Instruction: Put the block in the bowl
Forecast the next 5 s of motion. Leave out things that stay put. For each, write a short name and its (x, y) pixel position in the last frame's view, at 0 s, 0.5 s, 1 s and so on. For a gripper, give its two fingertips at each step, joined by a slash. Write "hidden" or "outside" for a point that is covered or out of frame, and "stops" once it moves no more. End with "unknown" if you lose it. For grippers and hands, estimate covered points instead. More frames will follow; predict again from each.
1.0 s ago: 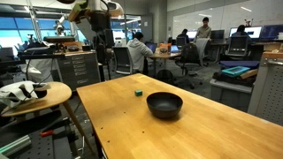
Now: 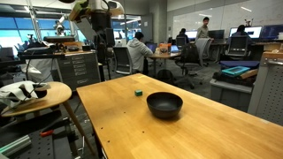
green block: (138, 93) (138, 93) (138, 93) (138, 93) (138, 93) (138, 93) (138, 93) (138, 92) (140, 88) (143, 87) (147, 88)
gripper: (110, 58)/(101, 59) (115, 64)/(109, 63) (123, 72)/(118, 69) (134, 78)/(129, 76) (140, 85)/(134, 82) (142, 90)/(137, 87) (142, 94)/(137, 90) (139, 93)/(137, 91) (142, 90)/(140, 88) (145, 88)/(143, 86) (149, 90)/(148, 87)

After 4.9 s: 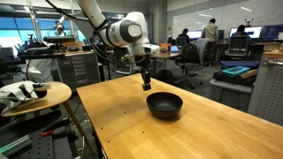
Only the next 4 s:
green block: (146, 87) (152, 92) (158, 96) (160, 101) (164, 106) (167, 109) stops
gripper: (148, 89)/(147, 87) (155, 94)/(154, 90) (160, 100)/(159, 96) (161, 105)/(161, 101) (164, 107)/(163, 102) (166, 105)/(163, 96) (162, 96)/(157, 89) (152, 82)/(144, 77) (146, 73)/(136, 71)

